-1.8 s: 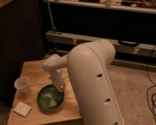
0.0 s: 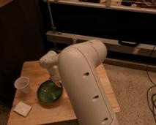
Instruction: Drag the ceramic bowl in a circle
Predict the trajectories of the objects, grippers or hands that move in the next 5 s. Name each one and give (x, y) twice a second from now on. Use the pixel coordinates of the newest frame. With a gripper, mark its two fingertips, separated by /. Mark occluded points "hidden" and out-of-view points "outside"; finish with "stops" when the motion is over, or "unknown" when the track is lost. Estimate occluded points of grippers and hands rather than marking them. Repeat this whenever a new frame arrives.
green ceramic bowl: (50, 92) (57, 90) (63, 93) (61, 102) (58, 107) (53, 111) (45, 107) (50, 100) (48, 97) (46, 95) (48, 91)
robot's right gripper: (59, 87)/(62, 84) (66, 83)/(67, 83) (75, 88)/(76, 87) (73, 96)/(74, 96) (73, 106)/(74, 106) (64, 103)/(65, 103) (56, 101)/(57, 100) (61, 92)/(61, 92) (61, 88)/(62, 87) (57, 89)/(58, 89) (58, 86)/(59, 85)

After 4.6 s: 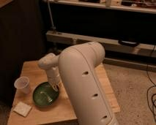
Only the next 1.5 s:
green ceramic bowl: (46, 94) (49, 90) (54, 88) (56, 88)
robot's right gripper: (57, 90)/(58, 89) (59, 85)/(60, 84) (64, 85)/(65, 84) (68, 84)/(69, 84)

